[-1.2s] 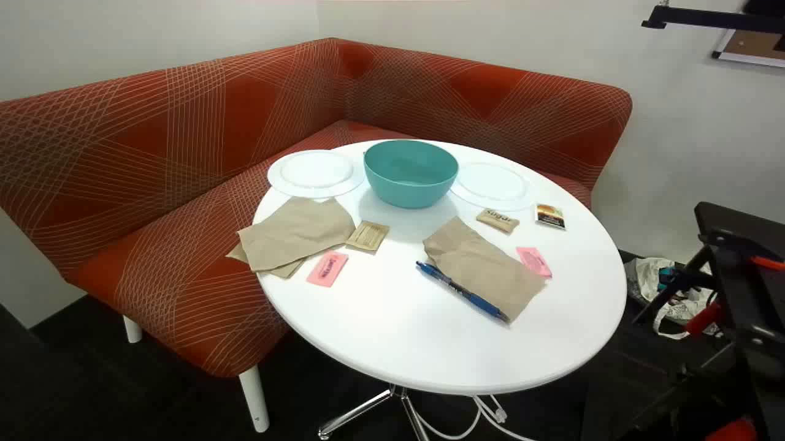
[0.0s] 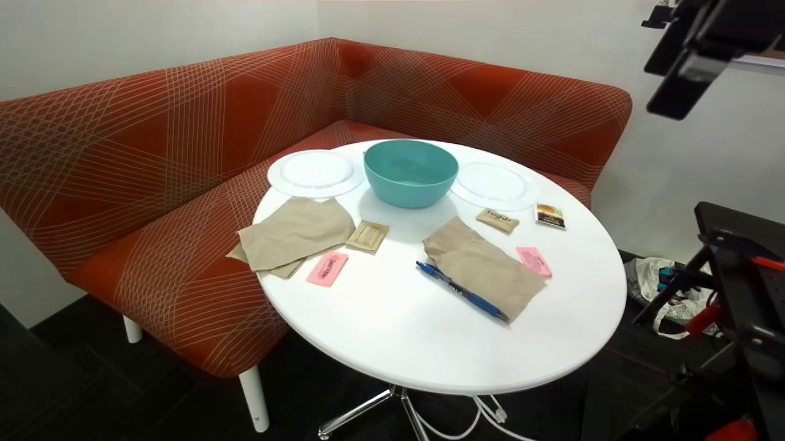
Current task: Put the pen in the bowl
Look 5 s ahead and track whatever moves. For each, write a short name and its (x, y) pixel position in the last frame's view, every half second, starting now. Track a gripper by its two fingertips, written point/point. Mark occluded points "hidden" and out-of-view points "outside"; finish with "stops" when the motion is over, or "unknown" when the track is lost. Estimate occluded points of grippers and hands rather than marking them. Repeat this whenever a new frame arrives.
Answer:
blue pen: (462, 292) (462, 292) (462, 292) (462, 292) (462, 292) (462, 292) (461, 292) (457, 294) (453, 296) (449, 294) (445, 290)
black robot gripper: (665, 115)/(657, 71) (567, 195)/(577, 146) (508, 244)/(527, 197) (494, 290)/(516, 242) (479, 313)/(505, 265) (455, 303)/(485, 260) (439, 300)/(468, 263) (435, 300)/(456, 273) (431, 299)/(445, 282) (428, 293)/(438, 282) (427, 284)/(433, 277)

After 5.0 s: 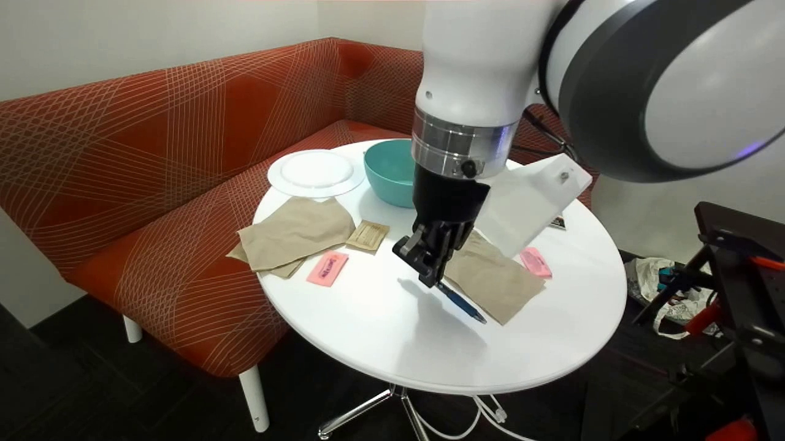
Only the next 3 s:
blue pen: (445, 290) (440, 217) (435, 143) (427, 129) (409, 155) (406, 168) (407, 172)
black robot gripper: (427, 284)/(433, 277) (426, 209)/(433, 205) (425, 134)/(433, 134) (421, 119)/(429, 120) (407, 139)/(420, 141) (391, 140)/(427, 142) (381, 135)/(435, 138)

